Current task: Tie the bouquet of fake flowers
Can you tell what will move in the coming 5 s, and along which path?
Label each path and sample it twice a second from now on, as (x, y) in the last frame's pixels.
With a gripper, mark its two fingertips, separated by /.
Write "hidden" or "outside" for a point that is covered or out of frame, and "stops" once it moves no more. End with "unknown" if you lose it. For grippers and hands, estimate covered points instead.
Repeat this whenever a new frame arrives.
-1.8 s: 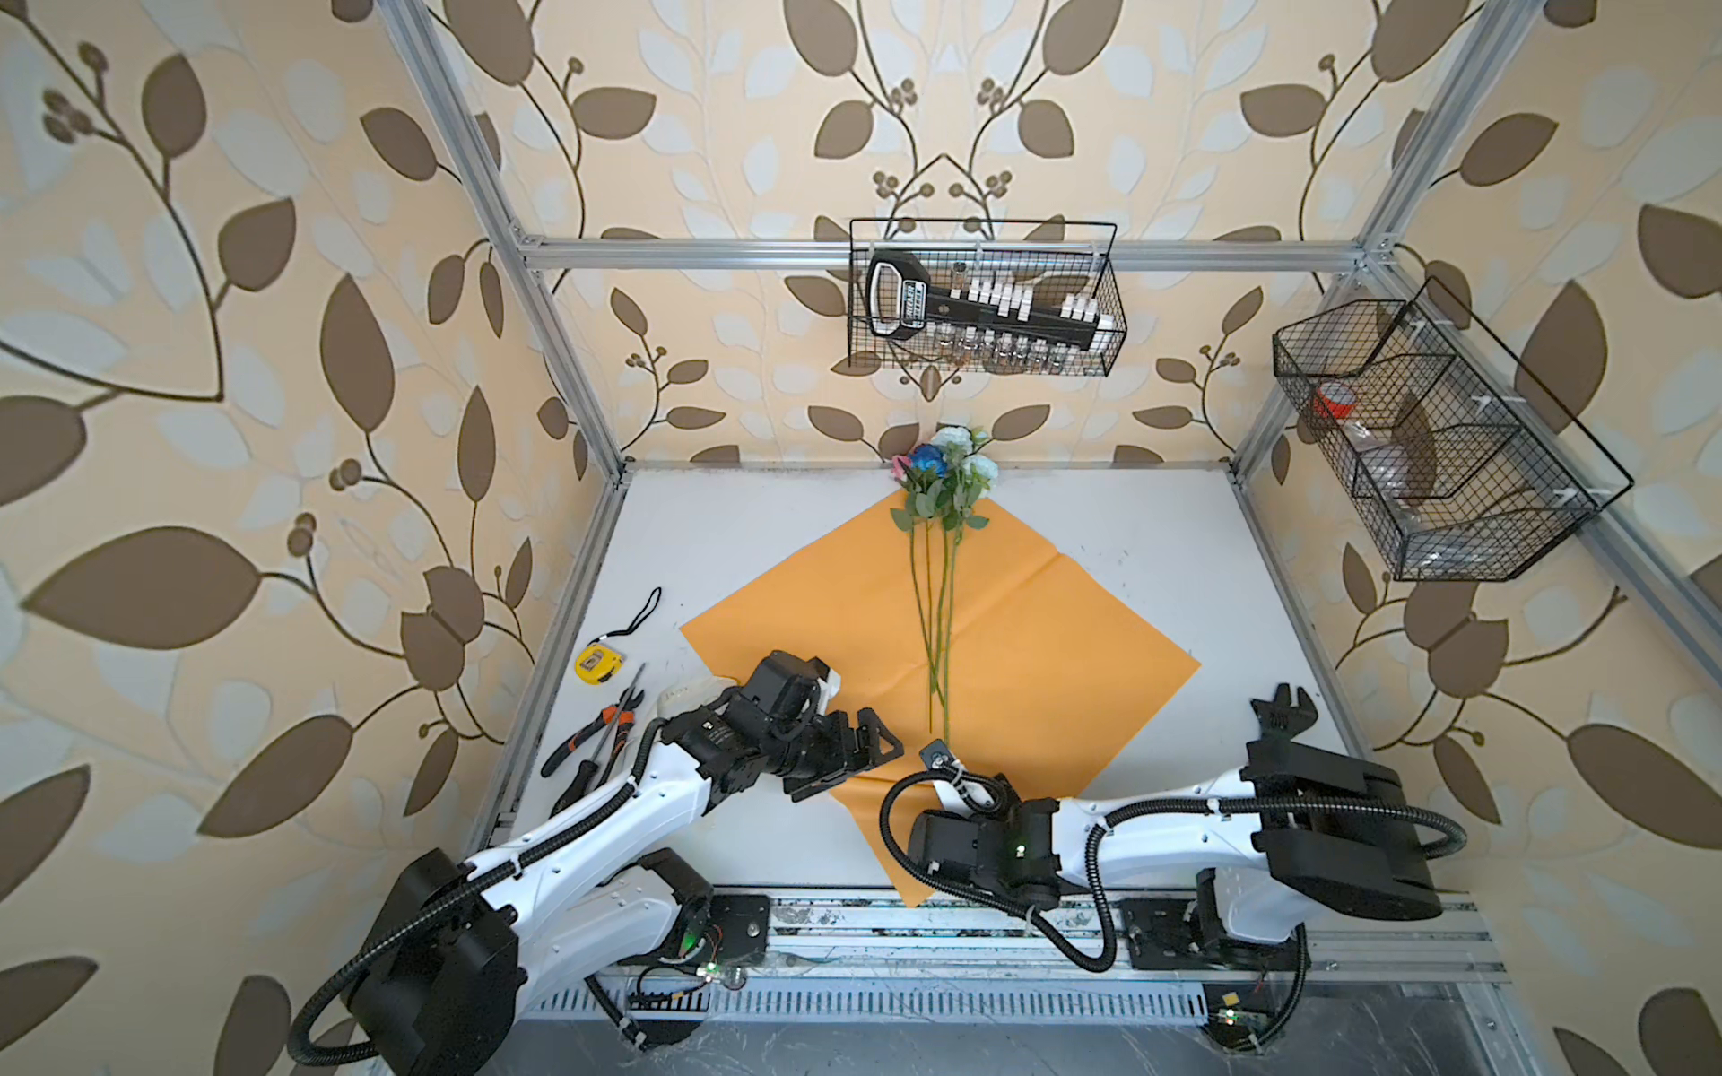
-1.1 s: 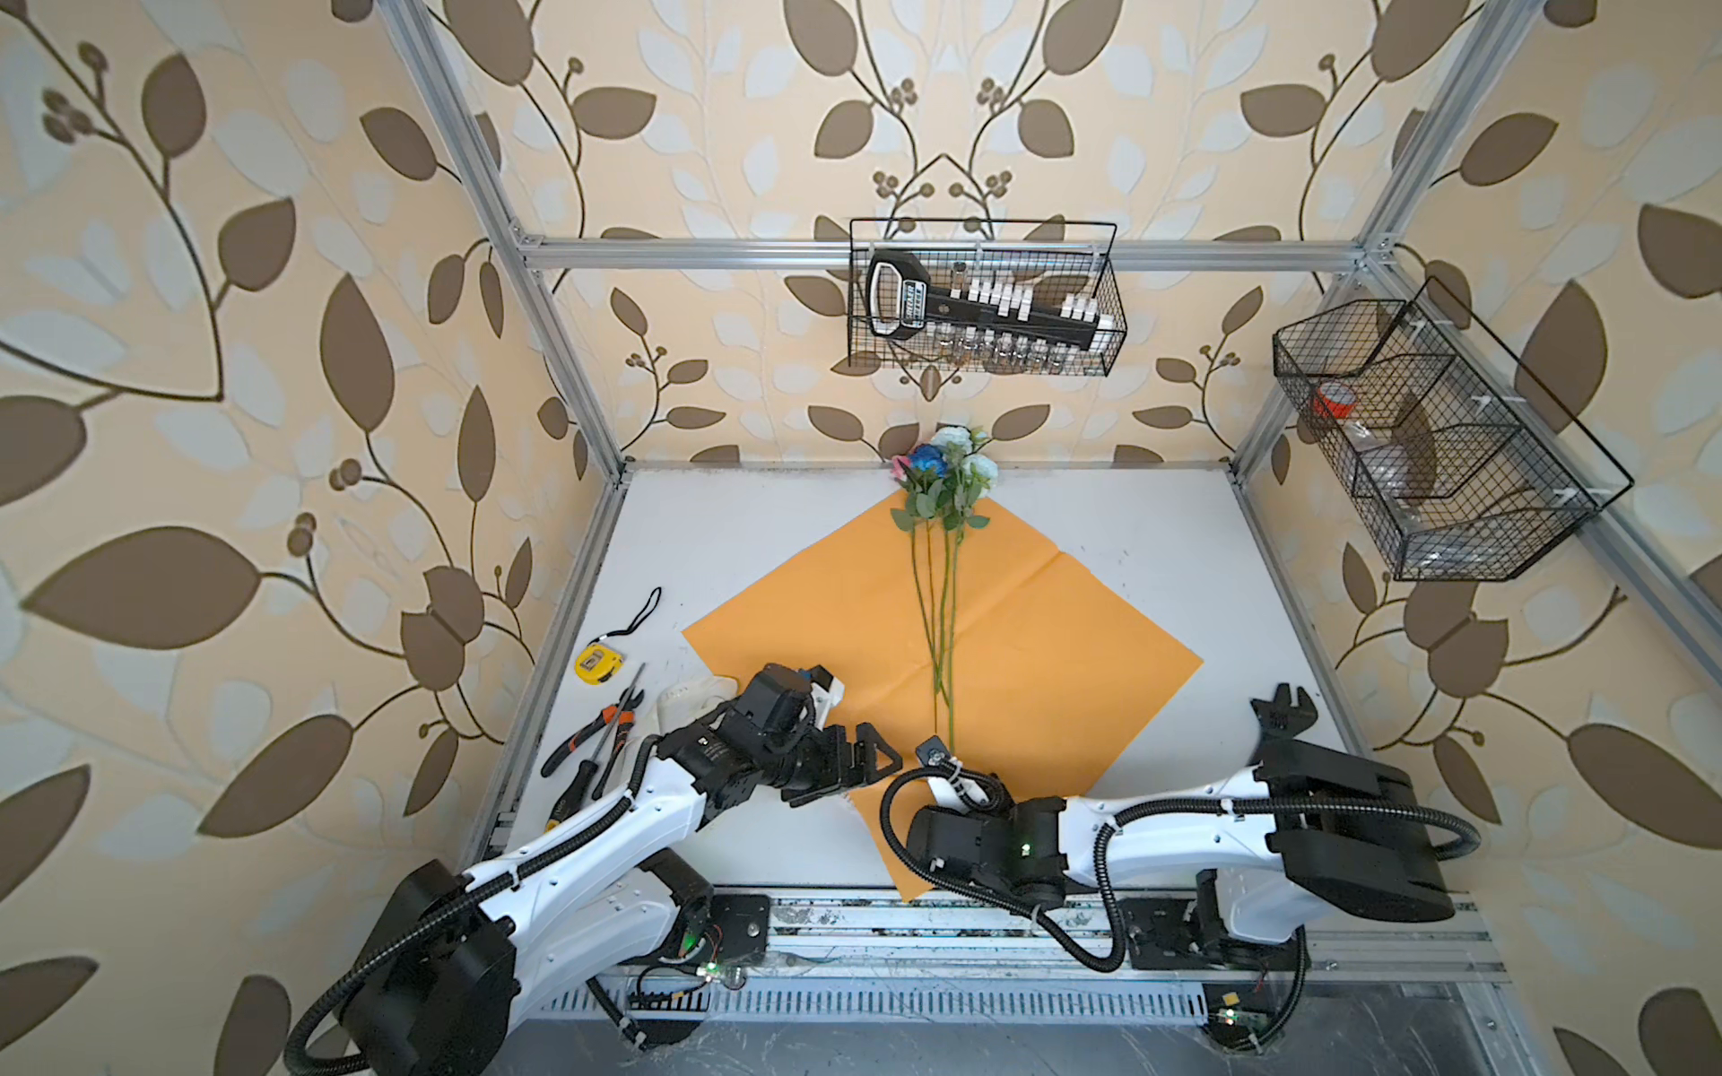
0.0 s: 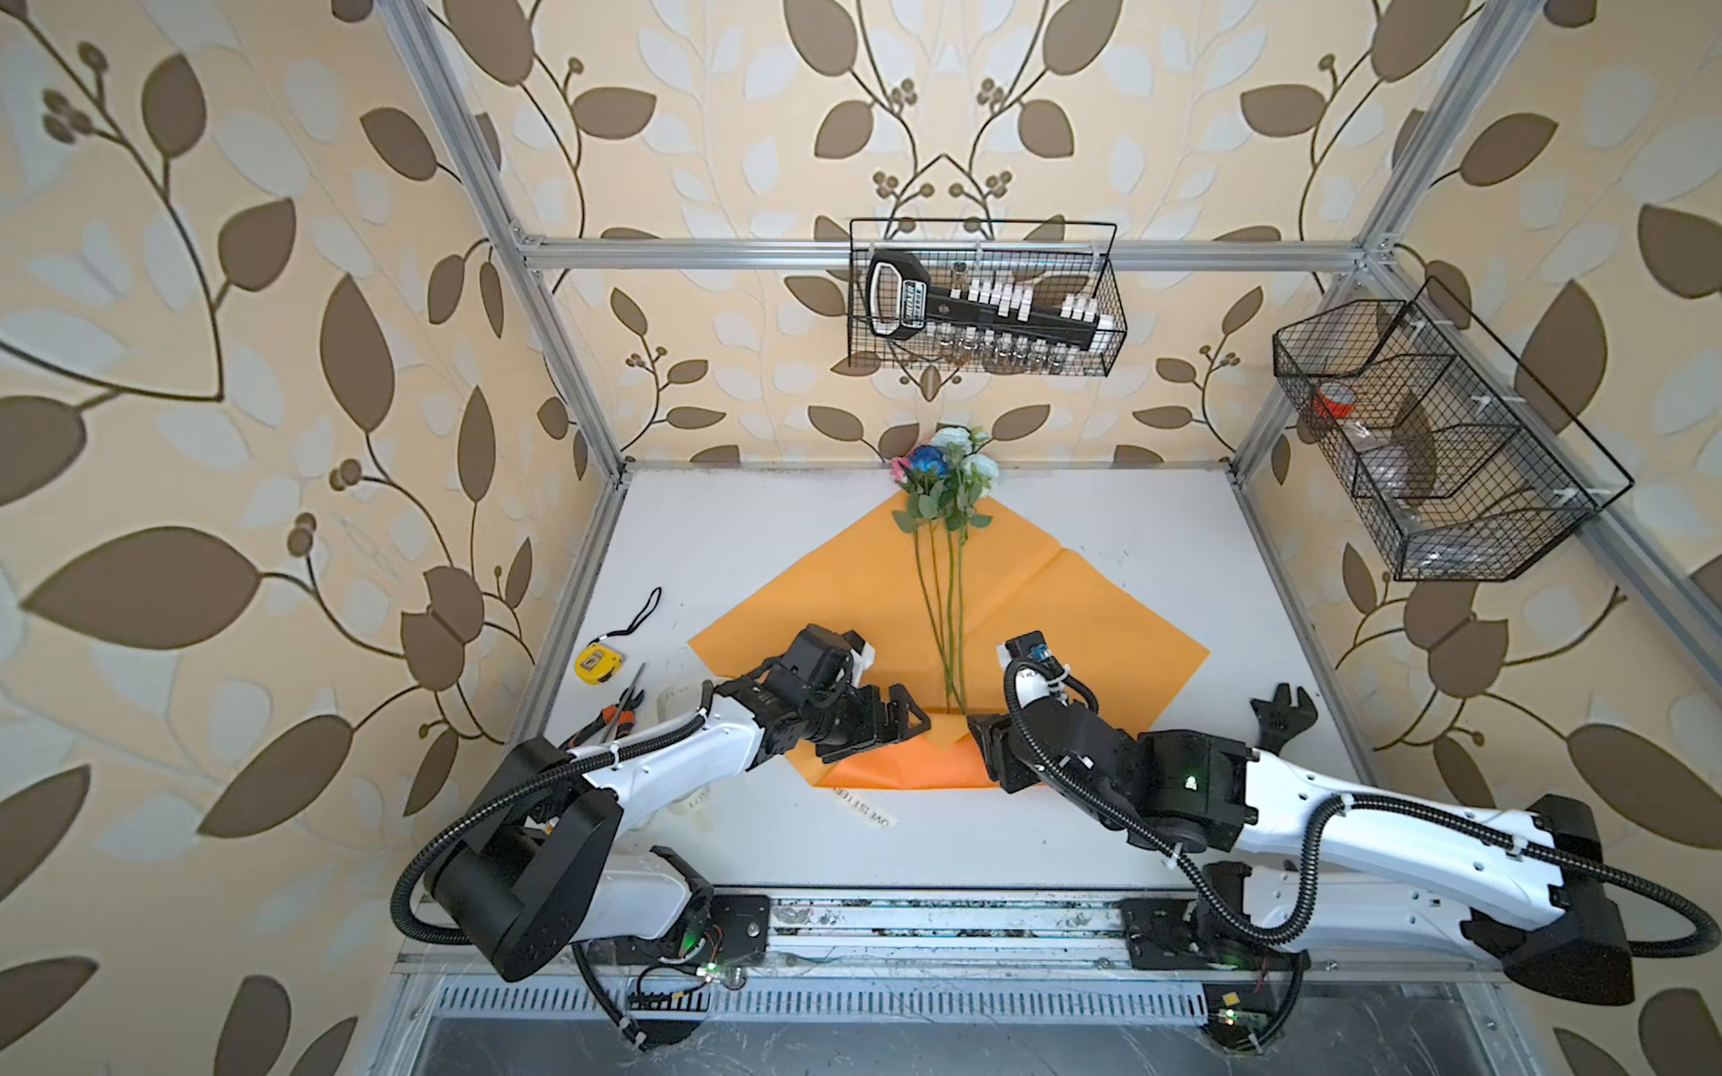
robot's left gripper: (874, 741)/(927, 724) (865, 736)/(919, 715) (788, 686)/(841, 652) (778, 734)/(818, 697) (800, 803)/(840, 759) (833, 789)/(876, 752) (836, 768)/(882, 735) (821, 757)/(868, 727) (807, 739)/(850, 713) (797, 732)/(829, 716) (835, 706)/(837, 705)
robot's right gripper: (970, 722)/(1012, 707) (952, 762)/(977, 751) (958, 739)/(981, 732) (954, 741)/(978, 733) (952, 737)/(976, 729) (951, 734)/(975, 726) (956, 726)/(980, 720) (952, 737)/(971, 730) (941, 754)/(957, 748) (913, 763)/(924, 758) (905, 761)/(914, 758)

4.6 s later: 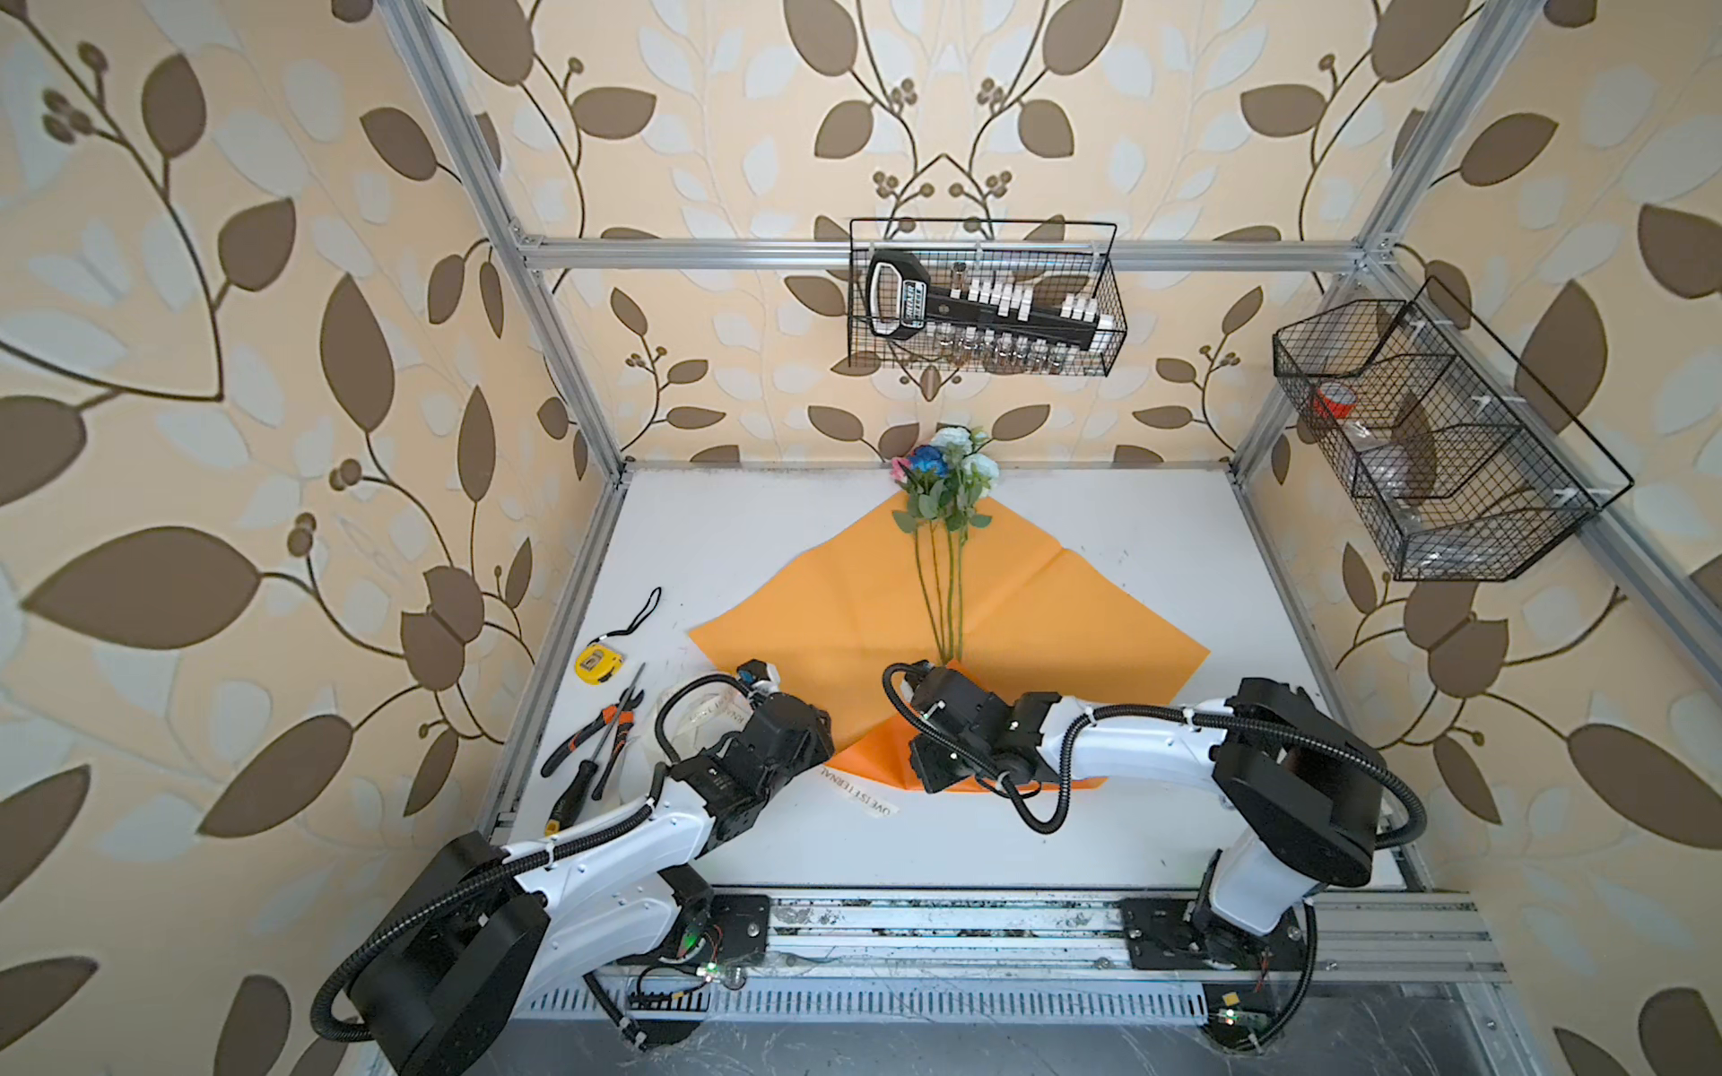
orange wrapping paper: (947, 648) (969, 646) (982, 646) (990, 647) stops
robot's left gripper: (800, 729)/(825, 717) (841, 701)/(842, 700) (857, 700)/(859, 700) (898, 684)/(899, 684) (946, 684)/(952, 684) (949, 705)/(983, 705) (921, 669)/(951, 667) (898, 695)/(920, 694) (909, 706)/(930, 705) (915, 709)/(942, 709) (909, 742)/(919, 742)
robot's right gripper: (912, 764)/(922, 759) (905, 761)/(914, 757) (897, 729)/(901, 728) (931, 709)/(937, 709) (985, 735)/(994, 735) (987, 733)/(995, 733) (981, 727)/(996, 727) (973, 722)/(993, 723) (960, 726)/(978, 729) (972, 735)/(986, 736) (977, 732)/(991, 733)

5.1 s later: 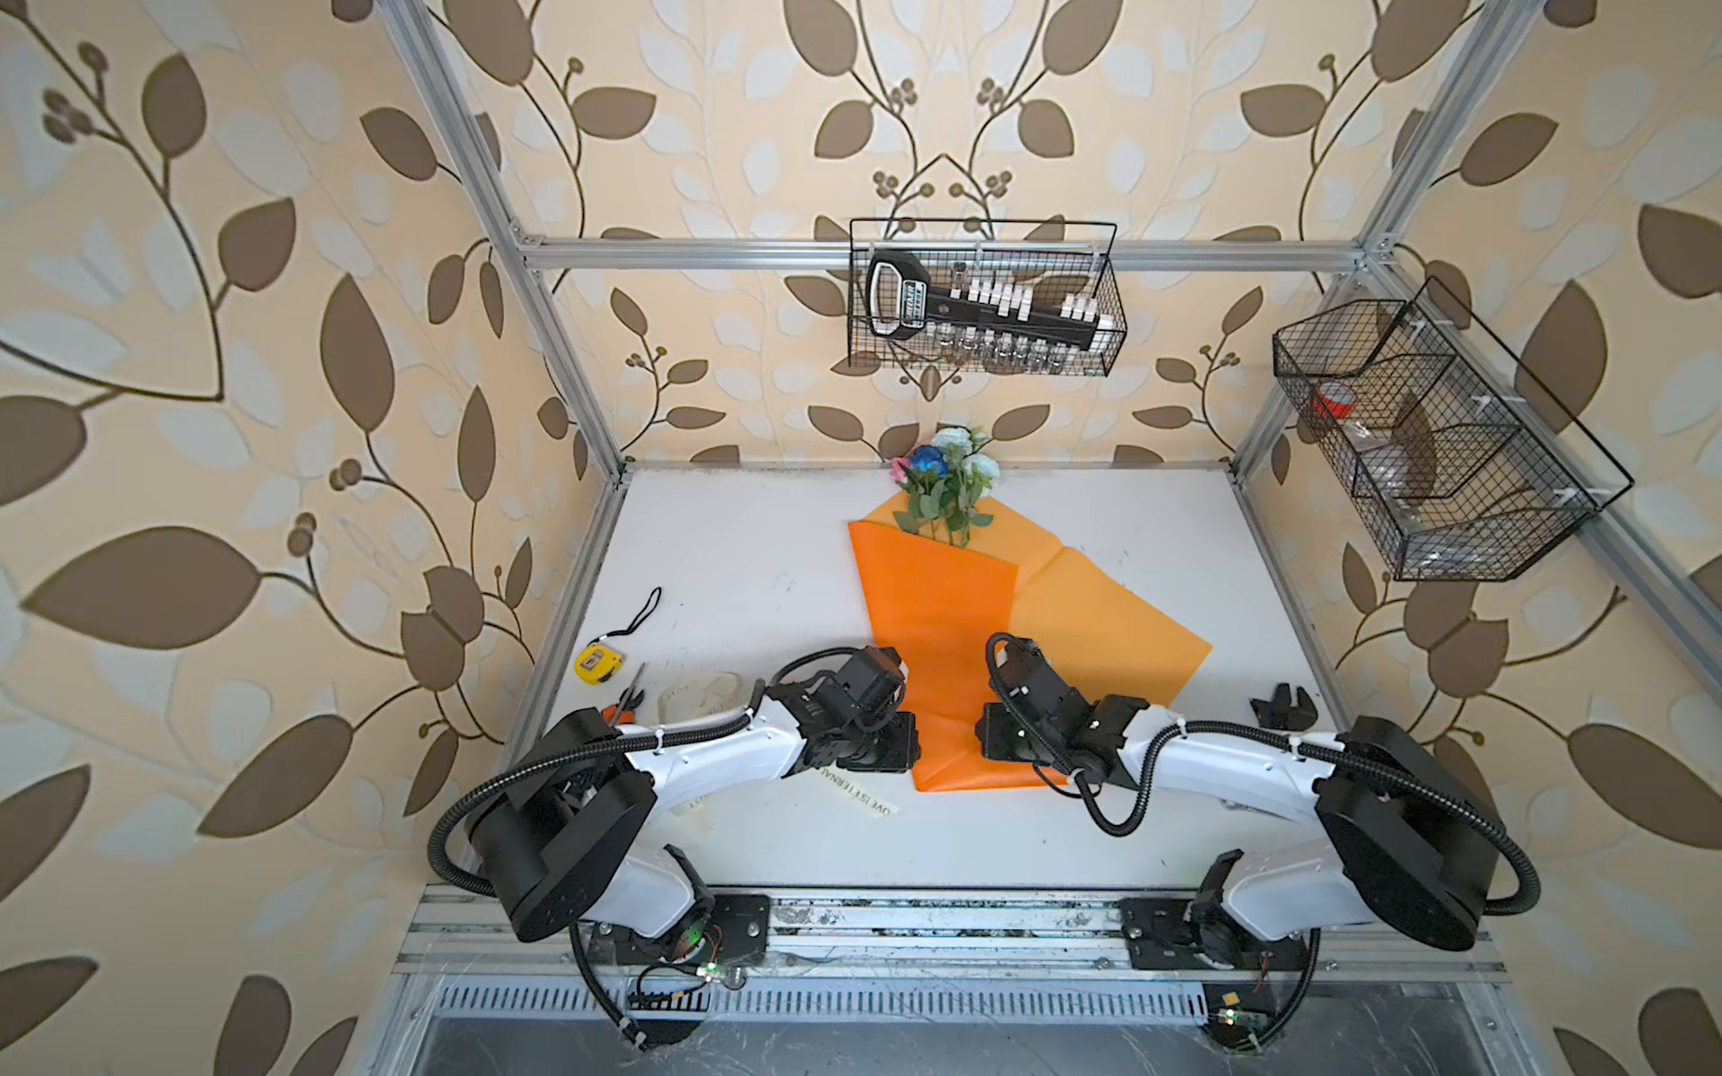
orange wrapping paper: (1001, 648) (1001, 648) (1001, 648) (1001, 648) (1001, 648) (1001, 648) (988, 633) (976, 627) (985, 624) (961, 624) (958, 624)
robot's left gripper: (910, 753)/(919, 753) (922, 770)/(929, 770) (922, 766)/(938, 767) (954, 751)/(968, 751) (959, 753)/(972, 753) (957, 755)/(970, 756) (957, 755)/(970, 756) (956, 755)/(969, 755) (959, 752)/(973, 752) (965, 750)/(979, 750) (933, 731)/(952, 728)
robot's right gripper: (977, 730)/(991, 731) (985, 729)/(1002, 730) (1029, 773)/(1053, 783) (1029, 782)/(1063, 802) (1034, 774)/(1060, 790) (1061, 767)/(1076, 779) (1057, 751)/(1058, 752) (1047, 732)/(1049, 732) (1044, 737)/(1046, 738) (991, 728)/(993, 728) (976, 727)/(979, 726)

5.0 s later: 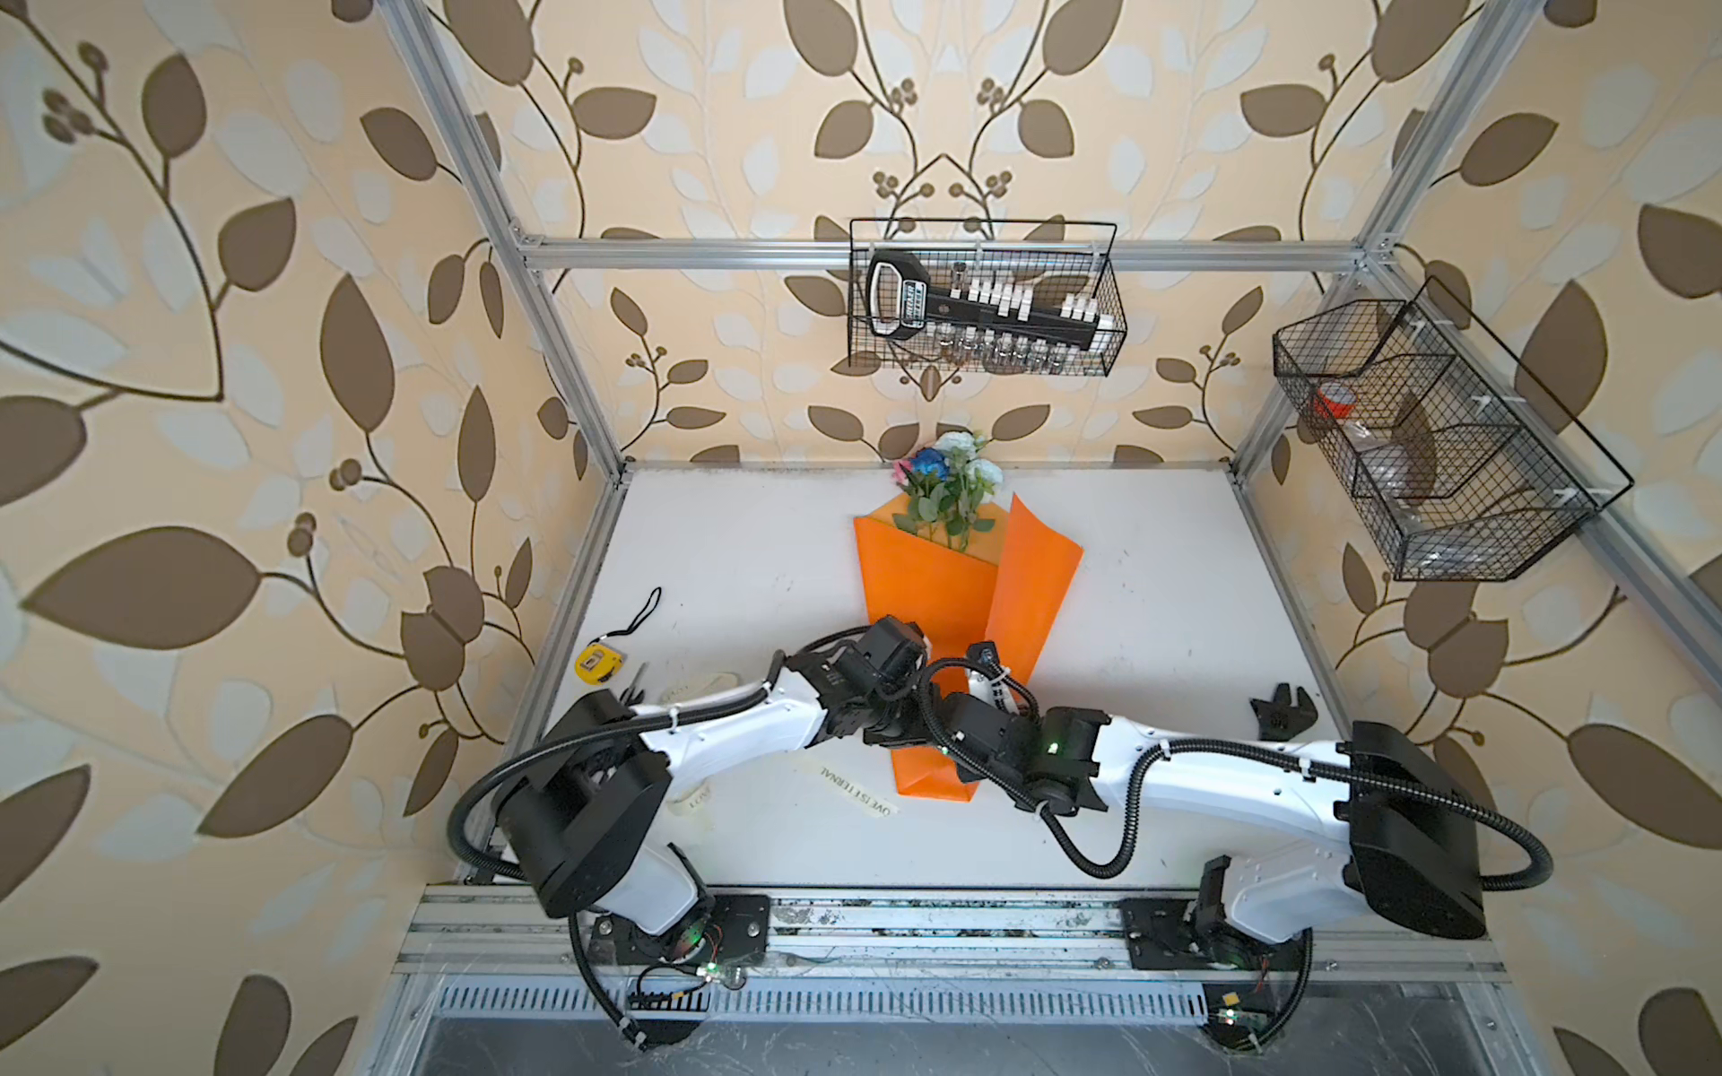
orange wrapping paper: (958, 624) (947, 627) (938, 629) (931, 629) stops
robot's left gripper: (933, 731)/(952, 728) (872, 713)/(887, 708) (873, 714)/(887, 709) (816, 657)/(856, 638) (839, 601)/(887, 586) (871, 586)/(891, 579) (870, 589)/(871, 588) (869, 595)/(870, 595) (869, 597)/(870, 596) (866, 603)/(867, 602) (854, 609)/(874, 602)
robot's right gripper: (976, 727)/(979, 726) (944, 720)/(946, 719) (912, 726)/(914, 725) (911, 730)/(912, 729) (909, 730)/(911, 728) (905, 728)/(907, 727) (885, 733)/(911, 716) (900, 706)/(913, 700) (895, 743)/(898, 742) (901, 730)/(902, 729) (893, 756)/(895, 755)

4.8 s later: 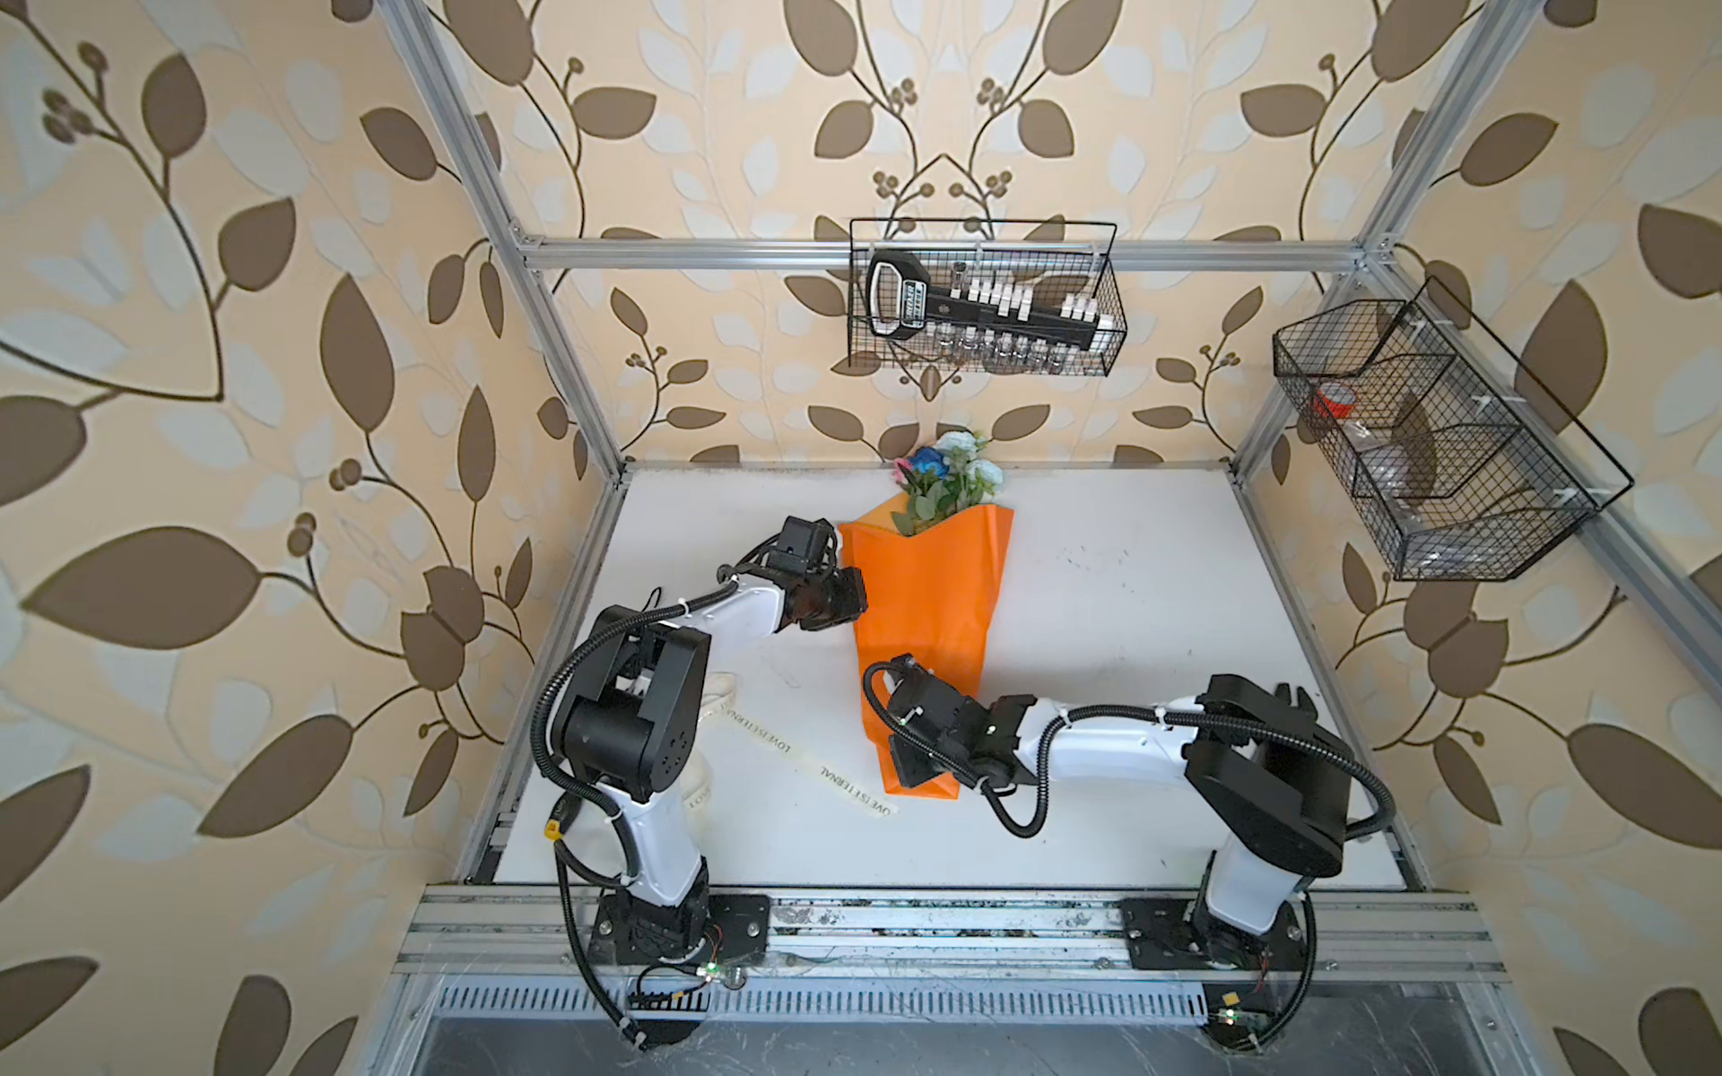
robot's left gripper: (864, 604)/(867, 603) (829, 629)/(867, 612) (851, 733)/(881, 717) (871, 716)/(882, 711) (880, 703)/(890, 698) (873, 729)/(875, 729) (875, 730)/(877, 729) (850, 726)/(871, 716) (884, 703)/(898, 697) (895, 733)/(899, 730) (897, 733)/(898, 733)
robot's right gripper: (899, 749)/(901, 748) (895, 758)/(898, 757) (897, 763)/(900, 762) (895, 766)/(897, 765) (891, 763)/(894, 762) (912, 728)/(916, 727) (929, 763)/(932, 762) (931, 780)/(934, 779) (931, 781)/(935, 780) (936, 758)/(940, 757) (940, 728)/(942, 729)

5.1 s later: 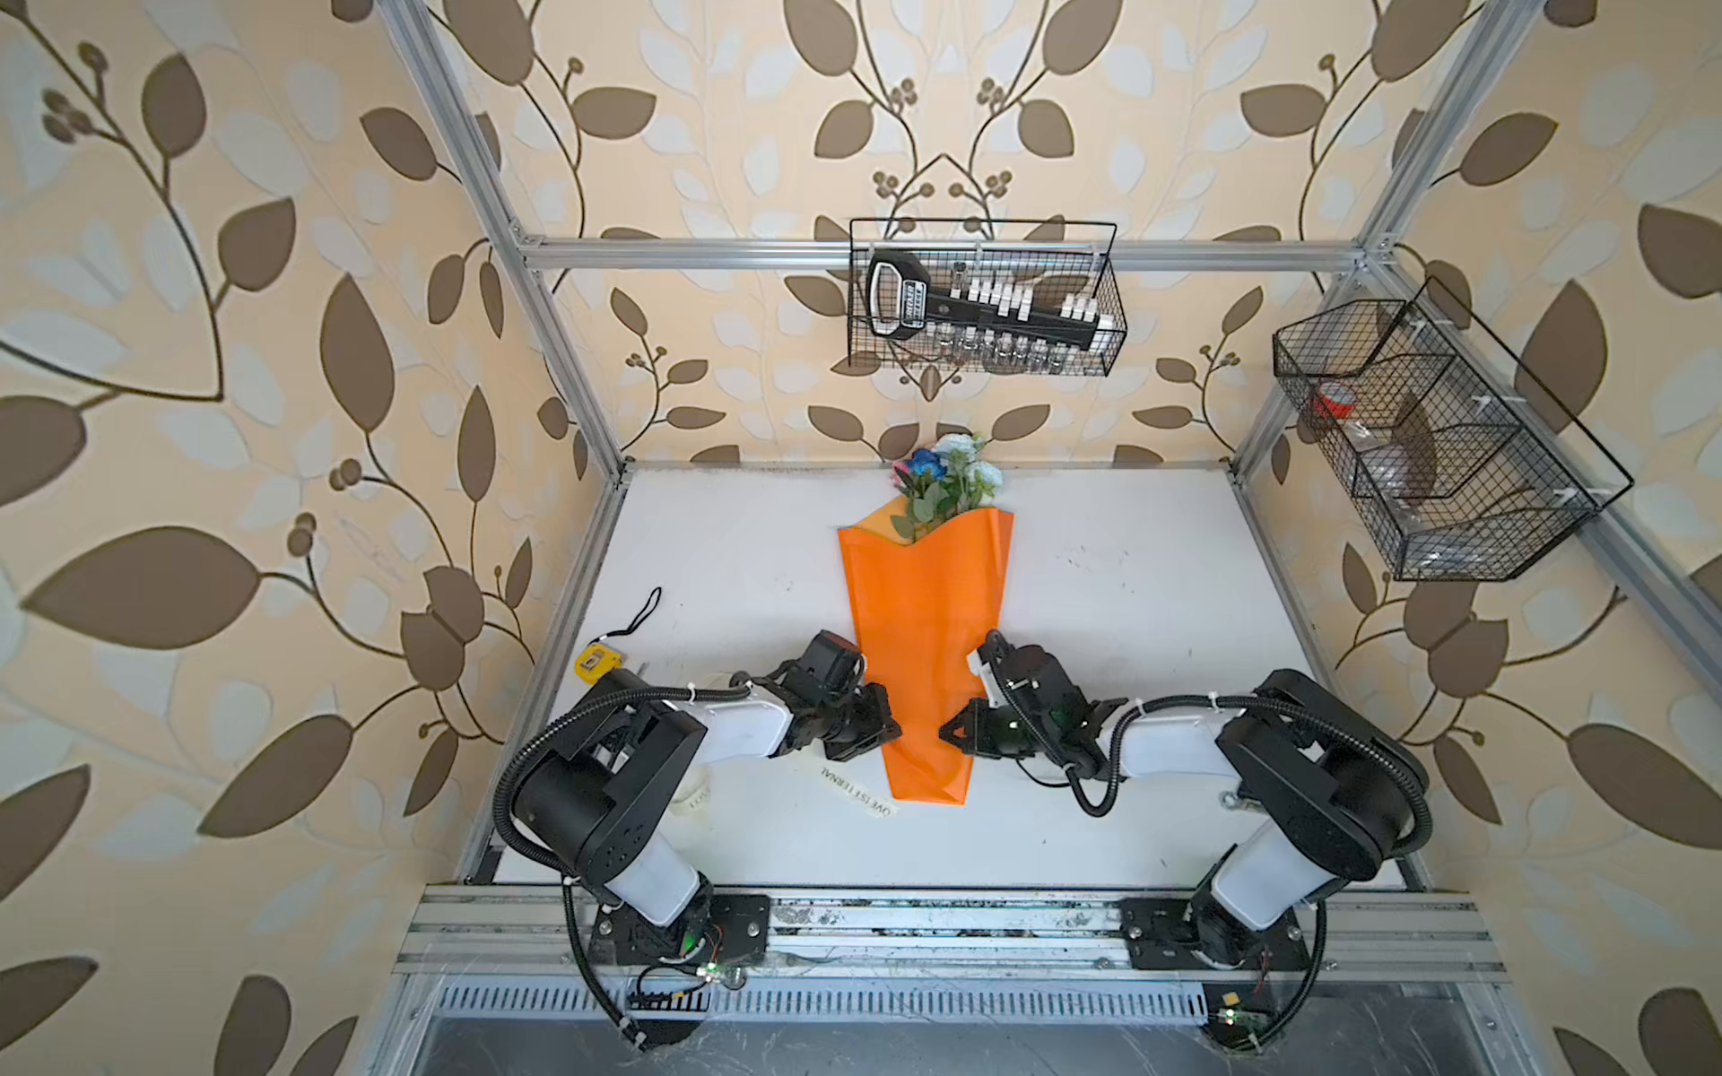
robot's left gripper: (898, 734)/(899, 733) (898, 734)/(899, 733) (899, 734)/(900, 733) (900, 732)/(901, 732) (901, 732)/(902, 732) (903, 733)/(904, 732) (903, 733)/(904, 733) (901, 737)/(903, 737) (878, 680)/(916, 668) (817, 651)/(871, 628) (851, 633)/(867, 627)
robot's right gripper: (940, 734)/(943, 734) (941, 735)/(945, 736) (952, 752)/(955, 753) (964, 713)/(966, 714) (969, 666)/(972, 667) (978, 617)/(980, 619) (983, 574)/(984, 576) (1006, 527)/(1008, 530) (1031, 504)/(1039, 512) (1011, 611)/(1030, 623) (977, 597)/(987, 605)

